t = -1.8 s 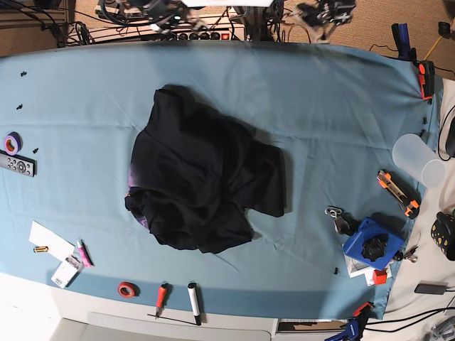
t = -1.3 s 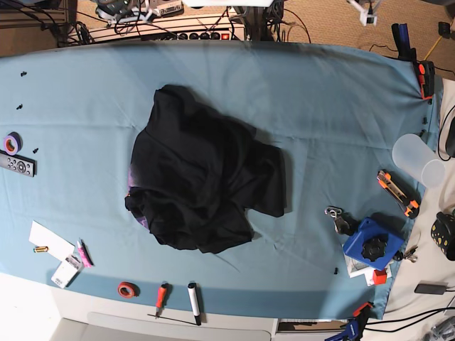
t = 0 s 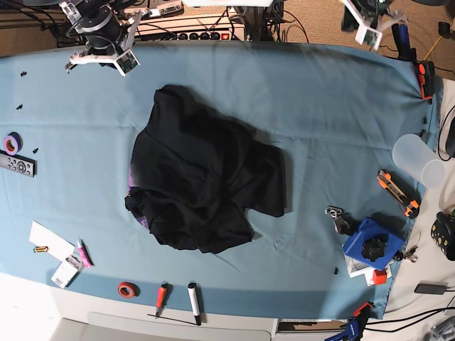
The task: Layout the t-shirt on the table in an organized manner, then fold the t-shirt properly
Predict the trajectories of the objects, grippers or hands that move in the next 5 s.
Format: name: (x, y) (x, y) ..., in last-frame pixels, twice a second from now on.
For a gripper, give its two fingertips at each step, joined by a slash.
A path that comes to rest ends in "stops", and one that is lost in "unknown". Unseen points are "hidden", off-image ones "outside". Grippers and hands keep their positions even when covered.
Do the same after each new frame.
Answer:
black t-shirt: (200, 174) (200, 174) (200, 174) (200, 174) (200, 174) (200, 178) (194, 183) (186, 182) stops
robot's left gripper: (342, 32)/(342, 32) (339, 99)/(337, 98) (342, 115)/(319, 102) (342, 115)/(319, 102) (342, 115)/(319, 102) (341, 115)/(319, 102) (338, 113)/(316, 99) (278, 134)/(259, 117) (252, 159)/(233, 147) (238, 146)/(237, 146) (235, 158)/(219, 149)
robot's right gripper: (123, 59)/(123, 59) (113, 93)/(113, 93) (143, 101)/(126, 111) (150, 122)/(134, 133) (183, 121)/(170, 132) (178, 142)/(177, 143) (94, 146)/(93, 146) (67, 126)/(66, 126) stops

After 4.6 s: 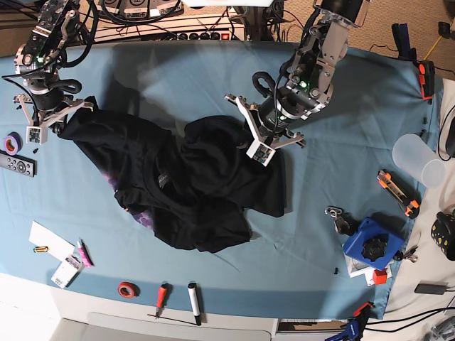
black t-shirt: (186, 181) (186, 181) (192, 178) (207, 171) (213, 168) (214, 166) (214, 166) (215, 169) (198, 169) (183, 172) (182, 171)
robot's left gripper: (237, 147)/(236, 147) (232, 158)/(223, 153) (275, 159)/(274, 159) (337, 165)/(336, 164) stops
robot's right gripper: (67, 125)/(66, 125) (67, 125)/(66, 125) (58, 157)/(57, 157) (73, 133)/(72, 133) (88, 123)/(77, 122) (107, 160)/(94, 165) (190, 121)/(180, 134) (184, 132)/(182, 134) (110, 181)/(108, 182) (56, 191)/(54, 190) (60, 185)/(56, 184)

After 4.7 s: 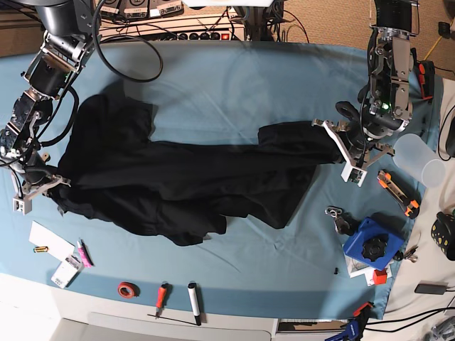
black t-shirt: (179, 173) (184, 169) (184, 169) (184, 169) (184, 169) (184, 170) (188, 171) (194, 183) (203, 237) (192, 282) (177, 304)
robot's left gripper: (335, 163)/(334, 162) (337, 163)/(336, 162) (336, 163)/(335, 162) (318, 162)/(317, 162) (319, 162)/(317, 162) (316, 145)/(315, 145) (326, 127)/(325, 127) (340, 156)/(339, 156) (351, 252)/(350, 252) outside outside
robot's right gripper: (56, 190)/(54, 189) (67, 191)/(58, 188) (25, 182)/(21, 178) (59, 120)/(53, 118) (110, 108)/(104, 106) (106, 106)/(106, 106) (59, 161)/(58, 161) (47, 180)/(46, 180) (68, 268)/(67, 268) outside outside

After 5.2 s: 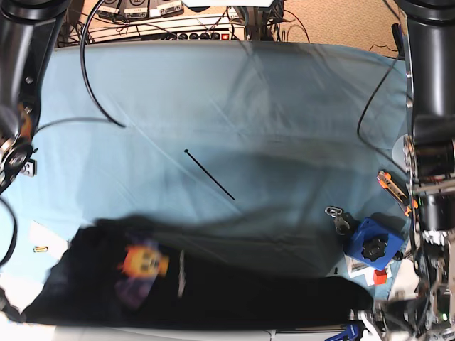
black t-shirt: (181, 286) (212, 254) (215, 239) (218, 214) (217, 198) (210, 193) (209, 192) (209, 192) (208, 191) (209, 186) (212, 172)
translucent plastic cup: (419, 161) (419, 161) (419, 161) (429, 155) (427, 152) stops
robot's left gripper: (359, 327)/(358, 327) (351, 257)/(350, 257) (342, 196)/(341, 196) (353, 161)/(352, 161) (386, 116)/(385, 116) (386, 117)/(384, 117) (360, 124)/(349, 120) (348, 136)/(335, 136) (337, 130)/(336, 130) (346, 118)/(344, 118) (359, 92)/(358, 91)
robot's right gripper: (24, 324)/(23, 324) (66, 245)/(65, 245) (65, 212)/(65, 211) (69, 159)/(69, 159) (55, 115)/(54, 115) (69, 95)/(69, 95) (72, 96)/(72, 96) (72, 97)/(72, 97) (73, 103)/(73, 103) (74, 107)/(73, 107) (70, 98)/(69, 98)

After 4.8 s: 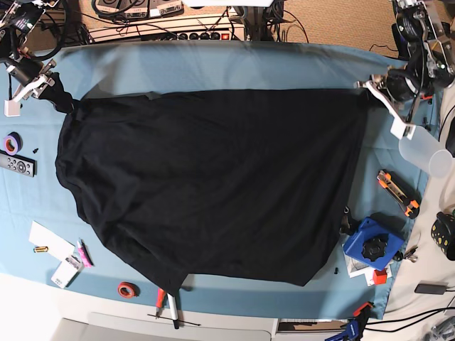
black t-shirt: (211, 180) (213, 161) (210, 172) (208, 182) (210, 189) (210, 192) stops
robot's left gripper: (362, 111)/(360, 111) (375, 80)/(374, 80) (377, 87)/(376, 86) (386, 135)/(385, 135) (370, 169)/(369, 168) (374, 172)/(373, 172) (368, 182)/(367, 182) (366, 187)/(358, 186) (365, 190)/(357, 189) (371, 203)/(359, 199) (402, 180)/(390, 177)
robot's right gripper: (75, 106)/(75, 106) (55, 86)/(55, 86) (53, 94)/(53, 94) (51, 115)/(50, 115) (62, 149)/(62, 149) (71, 165)/(71, 165) (71, 169)/(70, 169) (72, 171)/(66, 170) (55, 184)/(50, 182) (45, 196)/(39, 193) (23, 161)/(19, 157)

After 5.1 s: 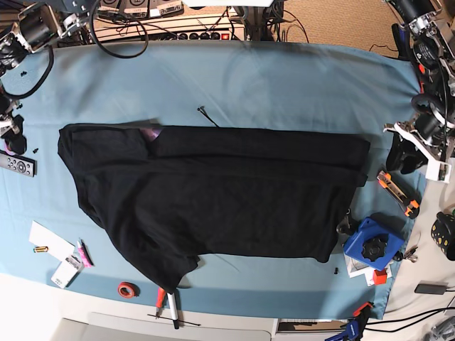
black t-shirt: (210, 193) (210, 193) (210, 193) (210, 193) (210, 193) (210, 193) (210, 193) (209, 192) (208, 192) (202, 185) (201, 164)
robot's left gripper: (401, 175)/(389, 172) (401, 172)/(389, 169) (401, 172)/(388, 169) (392, 166)/(380, 162) (366, 159)/(353, 155) (375, 151)/(359, 150) (369, 156)/(354, 157) (358, 153)/(349, 153) (350, 146)/(348, 146) (346, 138)/(345, 138) (352, 105)/(350, 105)
robot's right gripper: (27, 151)/(22, 147) (54, 136)/(49, 131) (81, 140)/(72, 135) (77, 142)/(71, 138) (77, 148)/(71, 145) (78, 147)/(71, 144) (79, 146)/(72, 142) (72, 143)/(71, 143) (61, 140)/(60, 140) (54, 115)/(54, 115) (49, 97)/(48, 97)

